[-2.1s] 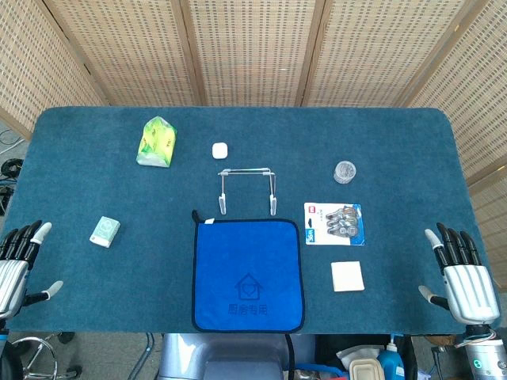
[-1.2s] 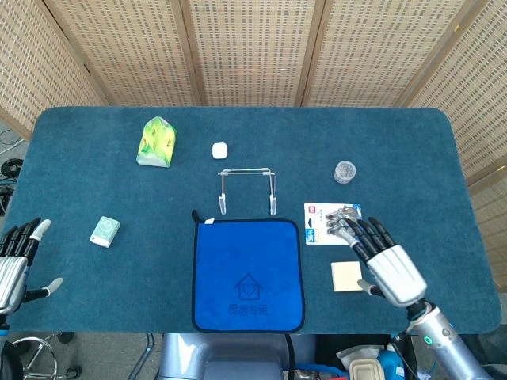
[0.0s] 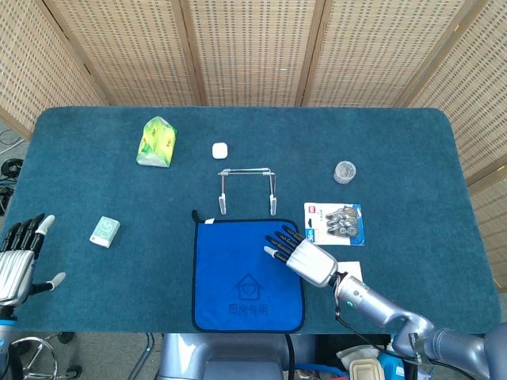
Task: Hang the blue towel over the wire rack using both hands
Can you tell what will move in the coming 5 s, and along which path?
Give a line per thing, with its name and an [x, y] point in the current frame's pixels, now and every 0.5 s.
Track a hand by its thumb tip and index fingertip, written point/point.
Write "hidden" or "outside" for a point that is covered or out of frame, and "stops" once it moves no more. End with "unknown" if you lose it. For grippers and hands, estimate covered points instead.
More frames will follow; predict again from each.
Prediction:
left robot hand: [64, 274]/[53, 216] [63, 275]/[52, 217] [63, 274]/[51, 217] [61, 274]/[49, 217] [60, 274]/[48, 216] [65, 274]/[54, 217] [84, 268]/[82, 213] [138, 264]/[158, 228] [174, 269]/[202, 248] [189, 277]/[216, 259] [196, 275]/[222, 258]
right robot hand: [295, 269]/[265, 248] [292, 269]/[263, 249] [293, 269]/[266, 251] [285, 269]/[263, 253] [274, 265]/[258, 254] [273, 264]/[262, 257] [274, 262]/[269, 259] [276, 261]/[270, 258] [279, 259]/[272, 256] stops

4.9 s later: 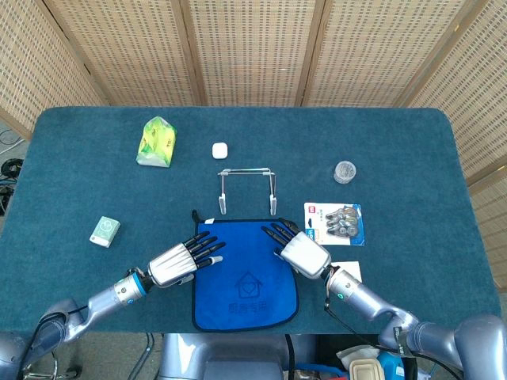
blue towel: [246, 274] [247, 274] [247, 274] [247, 273] [247, 270] [245, 256] [243, 222] [242, 199] [242, 178] [242, 175] [241, 180]
left robot hand: [195, 275]/[222, 258] [202, 273]/[224, 260] [204, 272]/[222, 261] [207, 269]/[217, 264] [206, 266]/[214, 259] [202, 249]/[209, 243] [200, 212]/[206, 206] [205, 187]/[212, 180] [205, 161]/[212, 155] [208, 158]/[214, 151] [203, 165]/[208, 159]
right robot hand: [281, 257]/[275, 253] [282, 259]/[276, 255] [281, 260]/[275, 256] [282, 259]/[276, 255] [283, 257]/[277, 253] [289, 247]/[280, 240] [292, 216]/[283, 207] [289, 192]/[280, 182] [286, 165]/[276, 156] [288, 161]/[278, 153] [286, 170]/[277, 162]

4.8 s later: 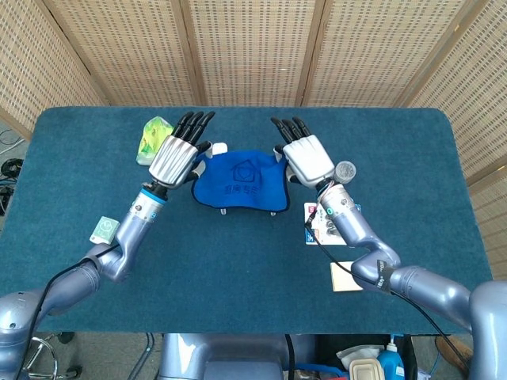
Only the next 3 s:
left robot hand: [204, 162]/[210, 156] [200, 169]/[205, 162] [197, 173]/[202, 167] [195, 172]/[200, 167] [191, 173]/[201, 152] [183, 178]/[196, 136] [148, 192]/[151, 140]
right robot hand: [287, 168]/[278, 160] [284, 173]/[275, 166] [283, 176]/[275, 169] [288, 181]/[275, 156] [300, 187]/[281, 137] [312, 188]/[295, 137] [341, 203]/[327, 146]

